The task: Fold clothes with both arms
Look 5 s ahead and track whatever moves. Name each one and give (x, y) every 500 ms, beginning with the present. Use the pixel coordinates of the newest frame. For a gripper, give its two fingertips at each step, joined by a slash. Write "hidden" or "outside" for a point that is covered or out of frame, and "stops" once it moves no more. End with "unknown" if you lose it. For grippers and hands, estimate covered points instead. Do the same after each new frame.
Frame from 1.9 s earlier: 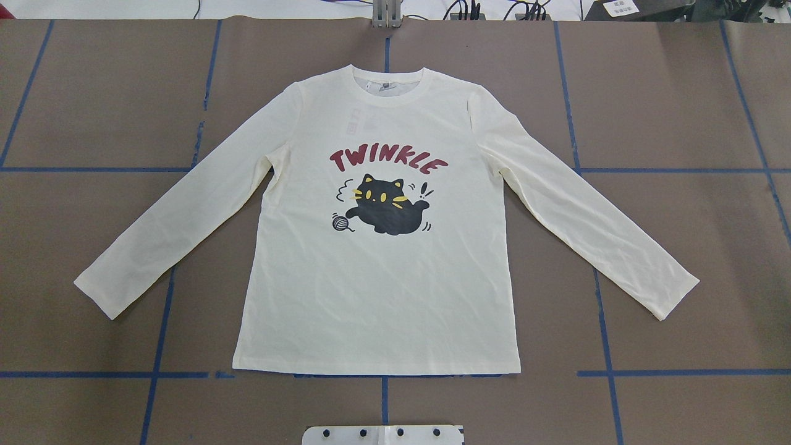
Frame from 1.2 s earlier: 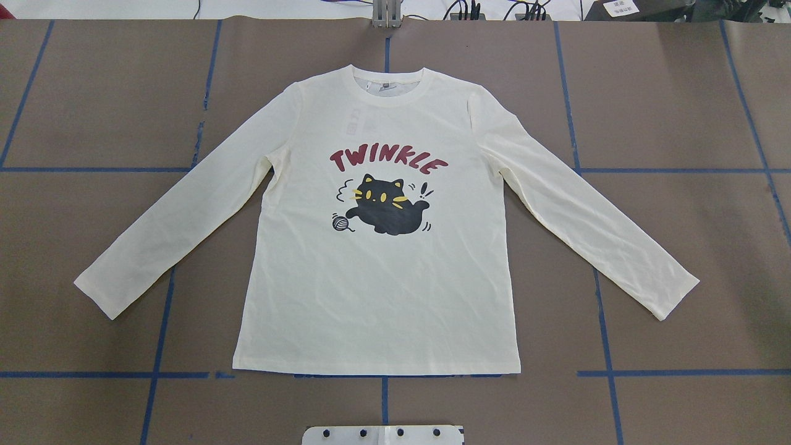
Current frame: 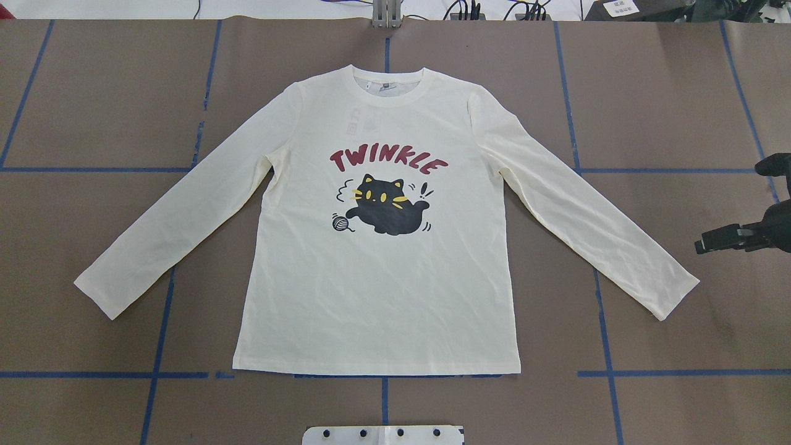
white long-sleeve cat shirt: (381, 222) (381, 222) (381, 222) (381, 222) (381, 222) (381, 222) (378, 222) (375, 222) (372, 222) (365, 222) (357, 222)
robot's right gripper: (699, 248)/(744, 246) (661, 277)/(707, 278) (657, 291)/(703, 290) (658, 296)/(704, 294) (659, 299)/(703, 297) (663, 299)/(689, 299) (670, 299)/(672, 299) (656, 289)/(658, 289) (600, 226)/(602, 226) (489, 137)/(491, 138) (367, 64)/(369, 65)

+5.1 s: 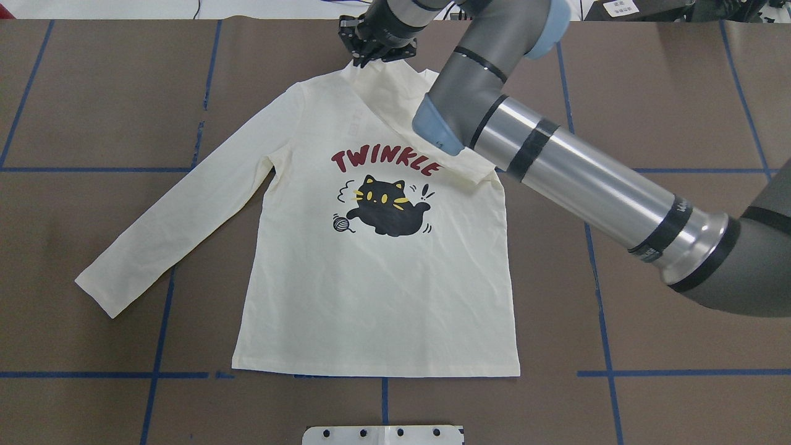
robot's left gripper: outside outside outside outside outside outside/(6, 141) (32, 213)/(77, 197) (79, 273)/(126, 252) (71, 285)/(118, 263) (62, 290)/(109, 268) (67, 297)/(112, 275)
robot's right gripper: (340, 71)/(342, 72) (299, 104)/(301, 104) (266, 109)/(280, 110) (253, 113)/(300, 118) (281, 125)/(327, 129) (347, 108)/(393, 112) (473, 115)/(519, 113) (552, 133)/(598, 128) stops

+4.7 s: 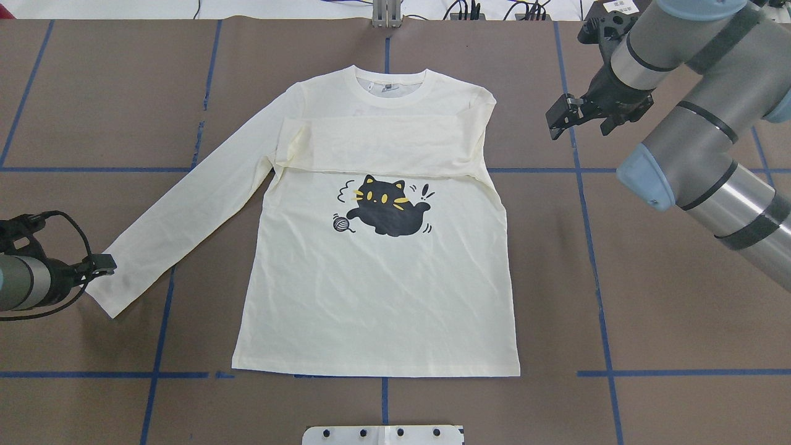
white long-sleeve cat shirt: (353, 225) (353, 225) (353, 226) (353, 226) (359, 225) (366, 223) (374, 222) (379, 222) stops
robot's left gripper: (62, 292)/(109, 271) (74, 301)/(116, 279) (93, 297)/(113, 286) (109, 290)/(110, 289) (128, 254)/(130, 254) (176, 152)/(177, 151) (273, 82)/(275, 81) (373, 29)/(374, 29) (428, 32)/(430, 31) (448, 74)/(450, 73) (456, 109)/(485, 95)
robot's right gripper: (554, 136)/(600, 132) (557, 138)/(604, 134) (559, 139)/(605, 135) (559, 139)/(606, 135) (577, 143)/(624, 139) (614, 152)/(662, 150) (650, 172)/(699, 168) (663, 174)/(712, 170) stops

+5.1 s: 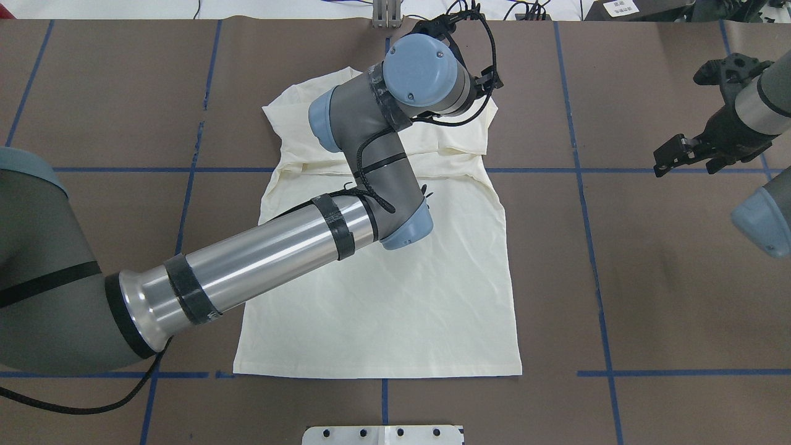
robot's left gripper: (446, 110)/(483, 93) (391, 129)/(436, 117) (294, 145)/(344, 143) (257, 137)/(309, 139) (256, 136)/(308, 138) (256, 135)/(308, 137) (256, 134)/(308, 136) (255, 132)/(307, 134) (252, 129)/(304, 131) (250, 130)/(303, 131) (227, 180)/(278, 174)
robot's right gripper: (658, 173)/(706, 169) (623, 183)/(671, 183) (545, 233)/(593, 237) (495, 302)/(543, 308) (485, 341)/(533, 347) (485, 355)/(531, 361) (496, 361)/(533, 366) (503, 365)/(533, 370) (509, 369)/(525, 372) (515, 369)/(516, 369) (508, 359)/(510, 360)

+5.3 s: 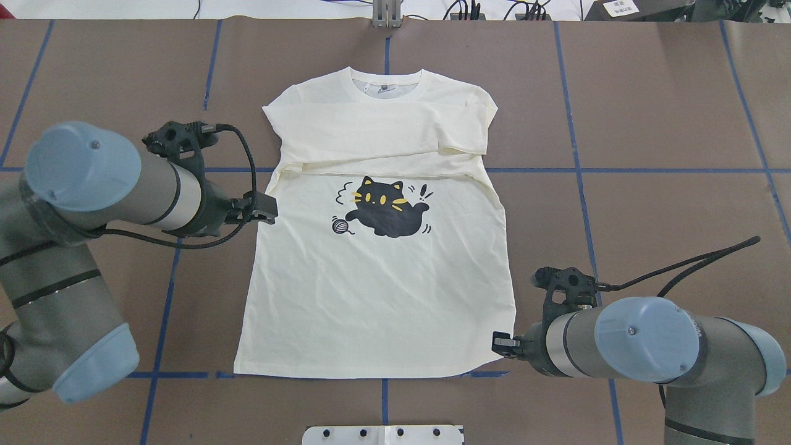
robot's left gripper: (221, 231)/(271, 221) (220, 321)/(268, 306) (221, 359)/(266, 343) (222, 361)/(261, 347) (220, 363)/(257, 350) (223, 363)/(254, 352) (231, 361)/(245, 356) (234, 362)/(246, 358) (238, 363)/(245, 361) (242, 364)/(243, 364) (239, 375)/(241, 375)
robot's right gripper: (507, 352)/(508, 352) (504, 345)/(506, 345) (502, 344)/(503, 344) (503, 342)/(504, 342) (504, 341)/(505, 342) (505, 340)/(506, 340) (507, 339)/(508, 339) (508, 338)/(509, 338) (509, 338)/(511, 338) (512, 335)/(514, 335) (536, 343)/(537, 343)

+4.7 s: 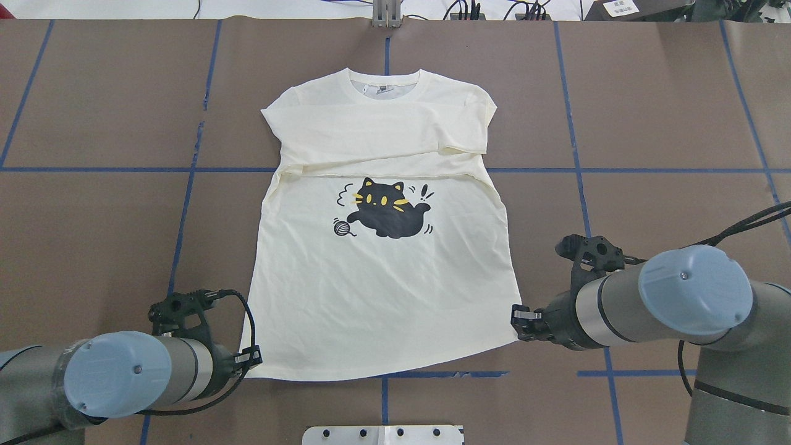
white long-sleeve cat shirt: (382, 227) (386, 248) (395, 281) (396, 290) (391, 270) (394, 230) (388, 216) (386, 205) (387, 196) stops
robot's left gripper: (241, 366)/(243, 366) (243, 388)/(245, 387) (244, 428)/(246, 427) (244, 442)/(245, 441) (242, 397)/(244, 397) (257, 297)/(258, 297) (236, 223)/(237, 223) (238, 168)/(240, 168) (247, 149)/(248, 149) (248, 149)/(250, 148) (258, 145)/(260, 145)
robot's right gripper: (520, 334)/(521, 334) (548, 359)/(549, 359) (572, 416)/(574, 416) (569, 419)/(571, 420) (549, 344)/(551, 344) (531, 245)/(532, 245) (522, 174)/(524, 174) (511, 129)/(512, 129) (507, 110)/(508, 110) (505, 110)/(506, 110) (494, 115)/(495, 115)

